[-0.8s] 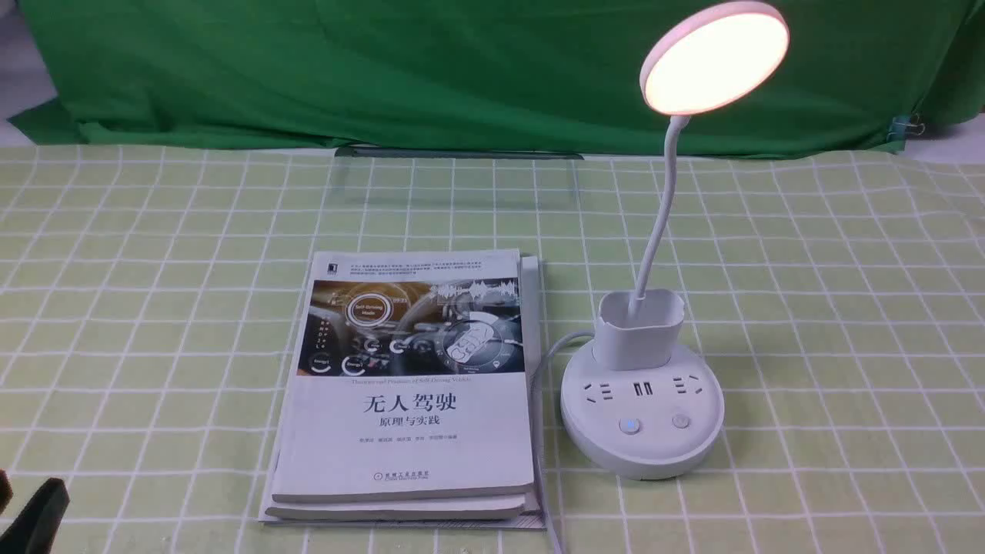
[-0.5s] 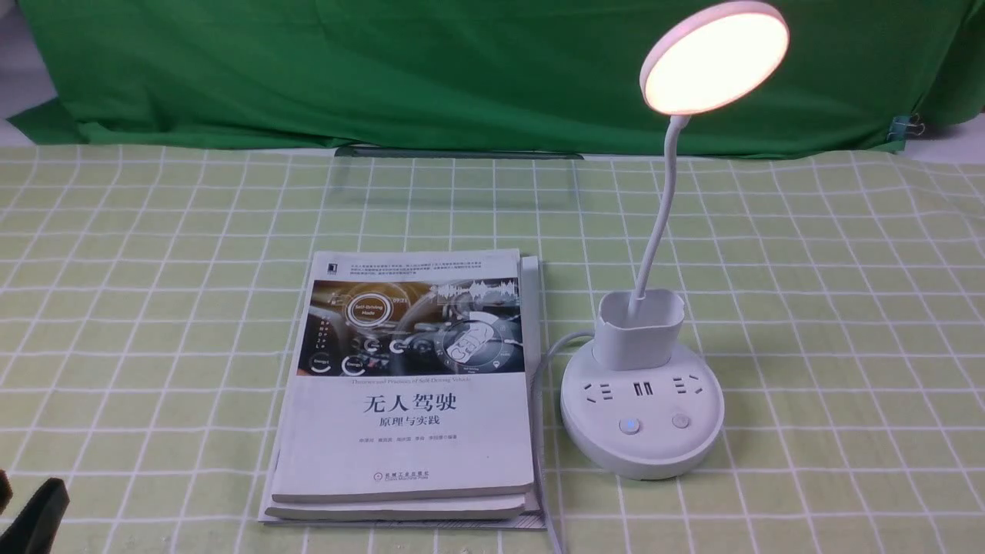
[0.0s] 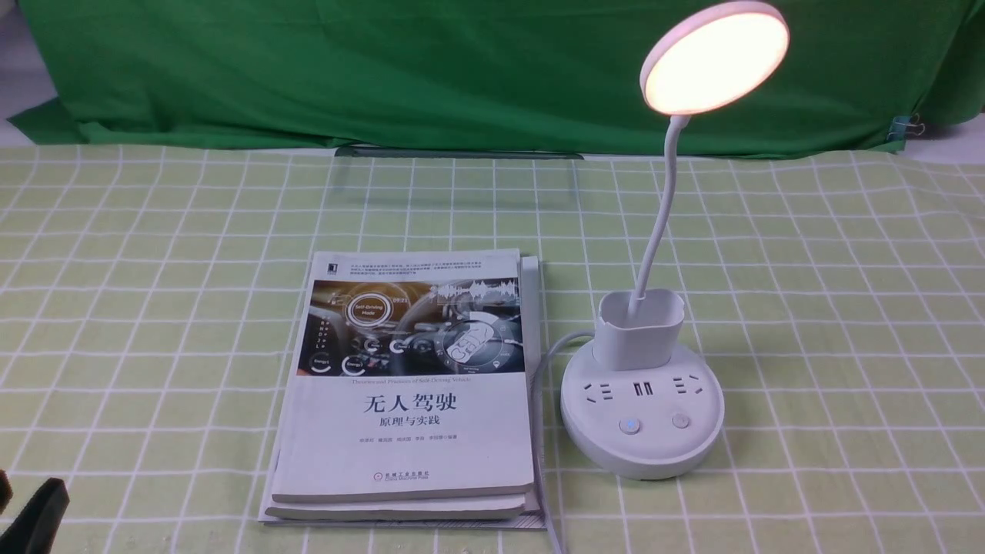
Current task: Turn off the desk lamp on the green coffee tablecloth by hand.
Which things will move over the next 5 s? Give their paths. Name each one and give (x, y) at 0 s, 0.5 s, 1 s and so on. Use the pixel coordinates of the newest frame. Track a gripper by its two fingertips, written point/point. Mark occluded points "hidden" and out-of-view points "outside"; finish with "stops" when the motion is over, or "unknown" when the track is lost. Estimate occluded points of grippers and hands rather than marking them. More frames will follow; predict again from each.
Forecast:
robot's right gripper: outside outside outside outside (773, 369)/(778, 368) (671, 357)/(676, 356) (664, 376)/(668, 375) (673, 350)/(677, 348) (666, 378)/(671, 376) (676, 340)/(681, 339) (660, 381)/(665, 379)

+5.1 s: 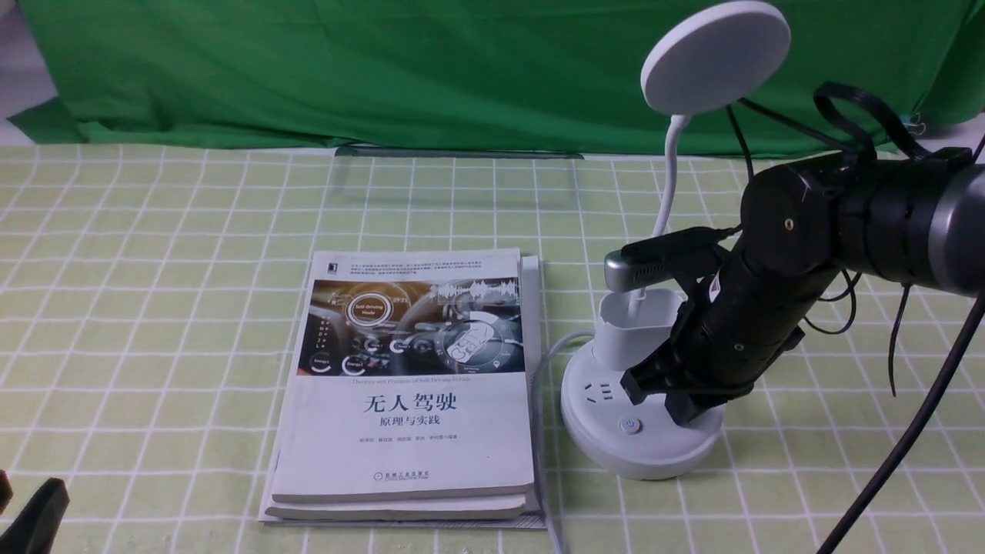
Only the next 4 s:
robot's right gripper: (662, 378)/(666, 377) (749, 386)/(754, 384) (796, 348)/(803, 346) outside outside outside outside outside outside

